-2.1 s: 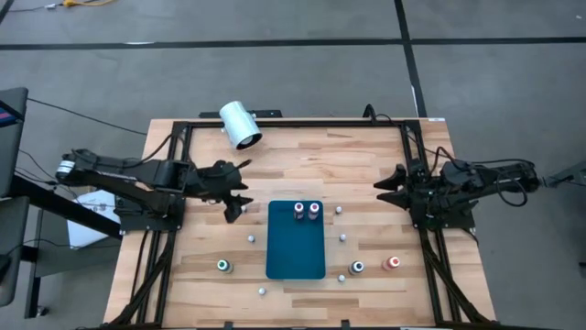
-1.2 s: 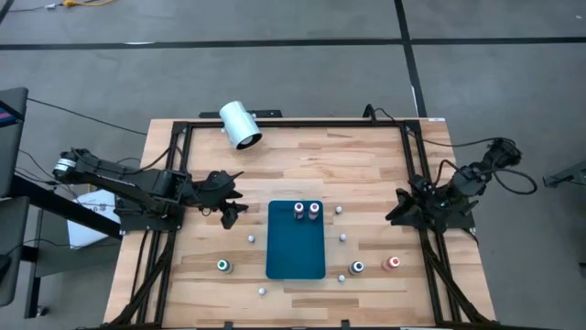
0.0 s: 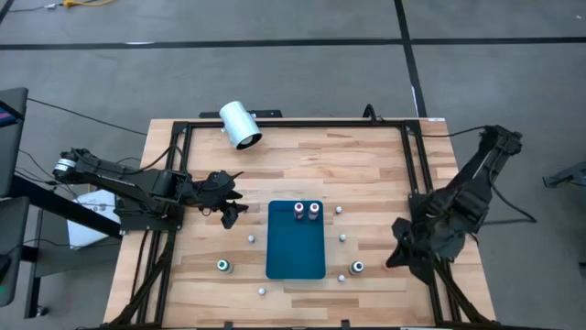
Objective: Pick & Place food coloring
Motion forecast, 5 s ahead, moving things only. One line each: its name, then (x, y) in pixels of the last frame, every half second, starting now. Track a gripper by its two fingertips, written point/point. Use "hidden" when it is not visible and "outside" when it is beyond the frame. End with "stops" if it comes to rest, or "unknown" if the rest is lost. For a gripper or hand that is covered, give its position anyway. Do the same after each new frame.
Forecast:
robot's right gripper: (388, 266)/(388, 265) (404, 271)/(404, 271) (414, 272)/(414, 272) (412, 270)/(412, 270) (411, 279)/(414, 271) (402, 281)/(408, 269) (395, 272)/(402, 261) (390, 269)/(398, 257) stops

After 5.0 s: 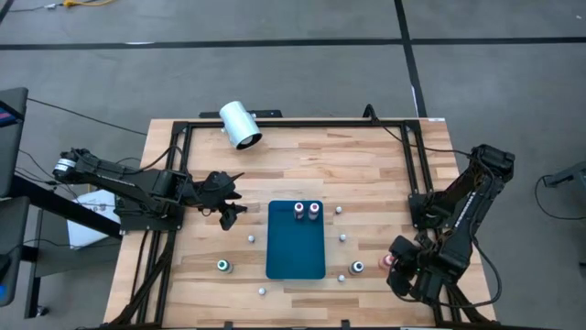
orange food coloring bottle: (387, 262) (387, 262) (387, 262) (388, 263) (387, 260) (382, 250) (369, 240) (351, 232) (335, 222) (320, 213) (313, 215)
robot's right gripper: (394, 266)/(397, 261) (389, 268)/(396, 256) (389, 265)/(394, 256) (389, 264)/(393, 258) (389, 262)/(392, 257) (388, 248)/(390, 243) (380, 245)/(379, 239) (362, 232)/(361, 226) (342, 217)/(343, 211) (326, 212)/(328, 206) (316, 216)/(318, 210)

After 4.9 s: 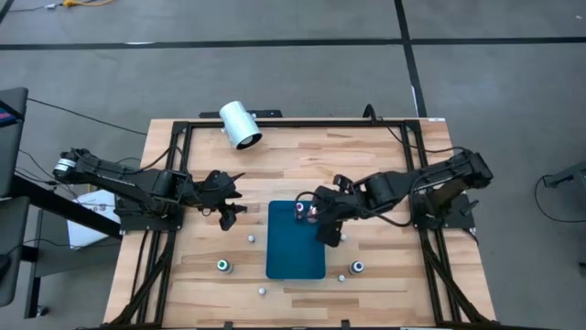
orange food coloring bottle: (314, 214) (309, 225) (309, 229) stops
robot's right gripper: (318, 216)/(320, 209) (310, 230)/(311, 224) (307, 230)/(309, 224) (307, 229)/(310, 223) (311, 232)/(314, 227) (312, 231)/(314, 229) (313, 230)/(315, 229) (321, 223)/(321, 222) (340, 218)/(340, 218) (371, 238)/(371, 238) (391, 236)/(391, 236)

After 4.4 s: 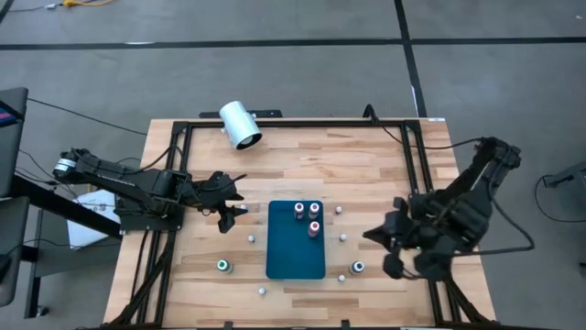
robot's left gripper: (244, 199)/(248, 211) (246, 199)/(249, 211) (250, 198)/(253, 209) (250, 198)/(253, 209) (249, 195)/(254, 206) (252, 196)/(256, 206) (257, 198)/(259, 209) (252, 195)/(251, 207) (229, 215)/(226, 227) (208, 254)/(210, 264) (202, 267)/(208, 279)
robot's right gripper: (366, 235)/(366, 235) (389, 237)/(389, 237) (396, 225)/(396, 225) (397, 206)/(397, 206) (384, 222)/(384, 222) (369, 236)/(369, 236) (361, 242)/(361, 242) (364, 238)/(364, 238) (368, 236)/(368, 236) stops

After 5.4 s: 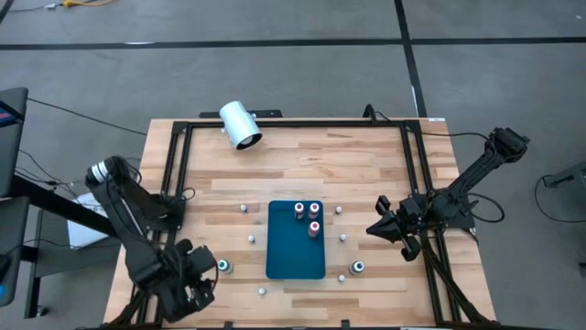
robot's left gripper: (208, 267)/(214, 280) (211, 259)/(219, 270) (213, 258)/(221, 269) (212, 257)/(221, 268) (212, 256)/(221, 268) (212, 257)/(220, 268) (208, 257)/(216, 267) (213, 260)/(221, 270) (217, 256)/(225, 268) (220, 250)/(229, 264) (221, 252)/(227, 262)
robot's right gripper: (367, 231)/(367, 231) (366, 233)/(366, 233) (374, 234)/(374, 234) (367, 223)/(367, 223) (369, 219)/(369, 219) (371, 233)/(371, 233) (375, 237)/(375, 237) (375, 237)/(375, 237) (375, 237)/(375, 237) (375, 237)/(375, 237) (378, 241)/(378, 241)

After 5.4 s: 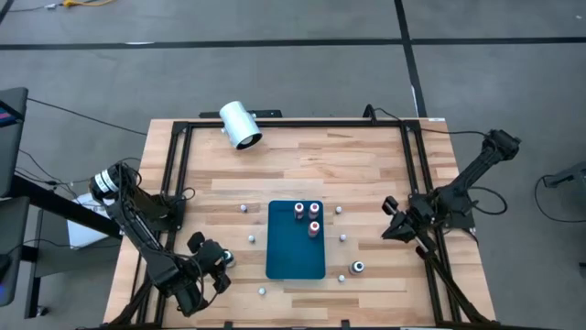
green food coloring bottle: (228, 259) (228, 259) (228, 259) (227, 260) (226, 261) (229, 253) (242, 234) (257, 222) (270, 213) (280, 213) (287, 220)
robot's left gripper: (227, 252)/(231, 258) (227, 253)/(230, 258) (227, 252)/(231, 258) (227, 252)/(231, 258) (226, 252)/(229, 257) (225, 247)/(229, 252) (243, 224)/(246, 231) (262, 214)/(265, 221) (274, 204)/(276, 211) (285, 208)/(287, 215) (291, 211)/(293, 218)
robot's right gripper: (383, 237)/(383, 237) (387, 229)/(387, 229) (379, 229)/(379, 229) (378, 229)/(378, 229) (378, 229)/(378, 229) (378, 229)/(378, 229) (379, 230)/(379, 230) (372, 220)/(372, 220) (369, 215)/(369, 215) stops

